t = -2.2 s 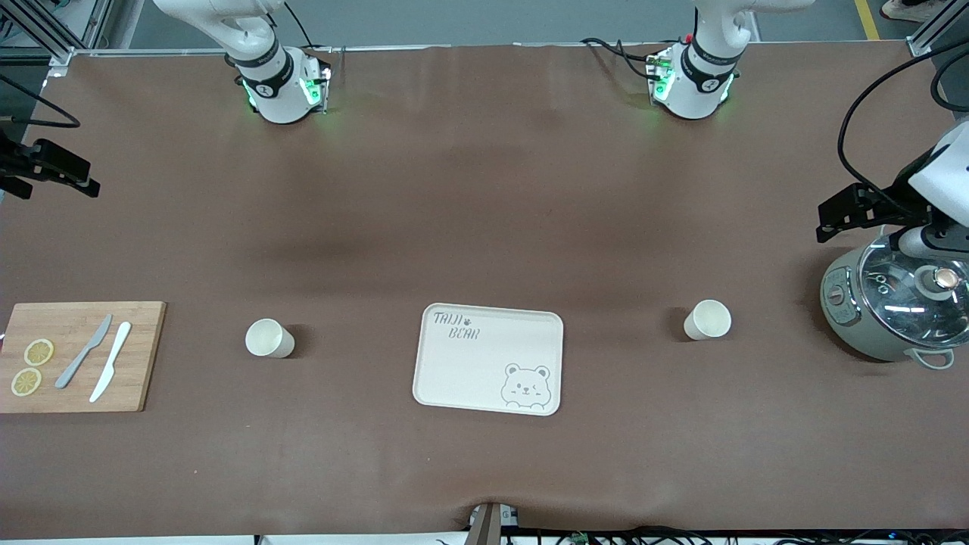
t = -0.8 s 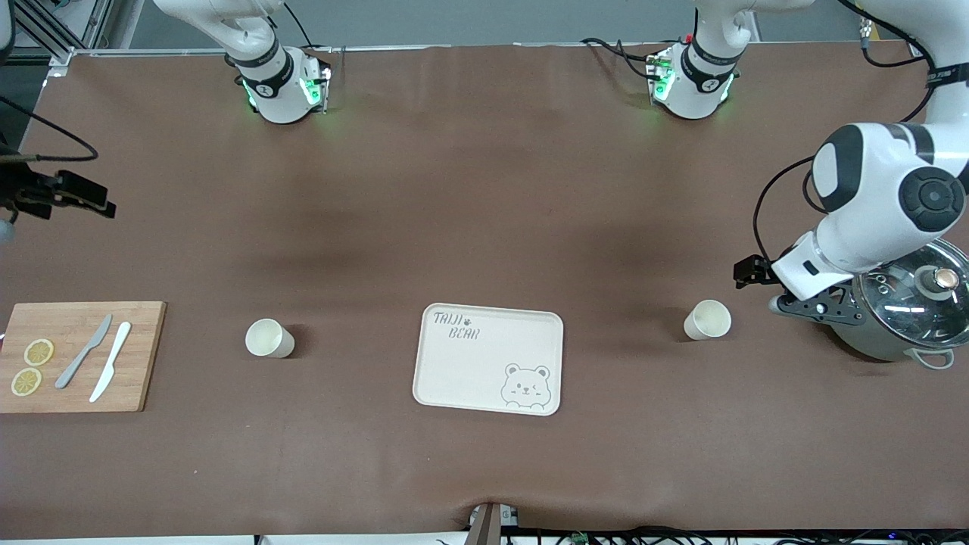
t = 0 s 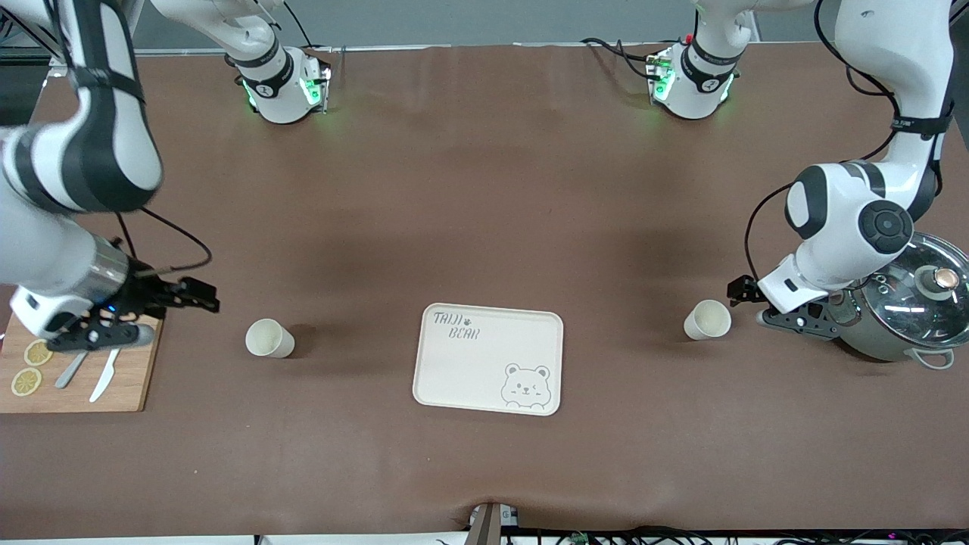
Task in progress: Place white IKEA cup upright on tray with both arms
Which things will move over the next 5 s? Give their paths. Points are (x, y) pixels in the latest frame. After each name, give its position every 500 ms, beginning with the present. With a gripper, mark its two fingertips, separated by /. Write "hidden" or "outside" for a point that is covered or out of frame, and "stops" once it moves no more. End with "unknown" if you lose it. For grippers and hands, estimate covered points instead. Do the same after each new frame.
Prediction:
white cup: (269, 338) (269, 338) (269, 338) (269, 338) (269, 338) (270, 338) (271, 338) (269, 339) (266, 341) (278, 344) (350, 336)
white cup: (707, 319) (707, 319) (707, 319) (707, 320) (708, 325) (703, 336) (632, 348) (574, 354) (546, 354) (534, 352) (530, 352)
robot's left gripper: (733, 304)/(777, 313) (721, 312)/(764, 323) (711, 316)/(753, 327) (700, 322)/(741, 333) (706, 329)/(720, 332) (713, 345)/(714, 345) (646, 355)/(648, 355) (576, 358)/(577, 358) (556, 359)/(557, 358) (544, 354)/(546, 354) (541, 357)/(542, 357)
robot's right gripper: (168, 315)/(217, 309) (194, 349)/(241, 338) (196, 365)/(239, 348) (213, 360)/(253, 339) (224, 357)/(263, 337) (228, 359)/(266, 338) (231, 360)/(268, 340) (242, 357)/(263, 345) (254, 352)/(256, 351) (254, 352)/(256, 352) (343, 338)/(345, 338)

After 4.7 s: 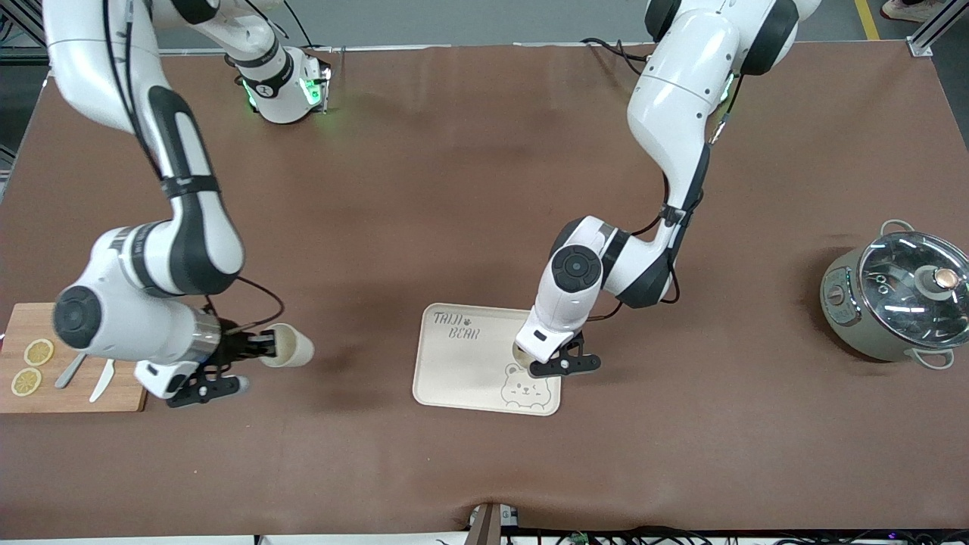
white cup: (286, 345) (388, 330) (424, 333) (439, 338) (439, 341) (447, 343) (450, 345) stops
robot's left gripper: (542, 355)/(544, 355) (533, 356)/(543, 355) (525, 352)/(564, 344) (592, 367)/(638, 359) (677, 382)/(728, 380) (702, 354)/(754, 359) (752, 361)/(805, 361) (779, 317)/(838, 318) (753, 295)/(812, 301) (752, 291)/(811, 297) (764, 240)/(825, 247)
robot's right gripper: (271, 352)/(273, 352) (376, 330)/(378, 330) (416, 333)/(418, 333) (423, 337)/(425, 338) (427, 342)/(429, 342) (436, 342)/(437, 343) (439, 344)/(441, 345) (438, 346)/(446, 347) (413, 341)/(450, 347) (297, 269)/(351, 271) (103, 194)/(159, 191)

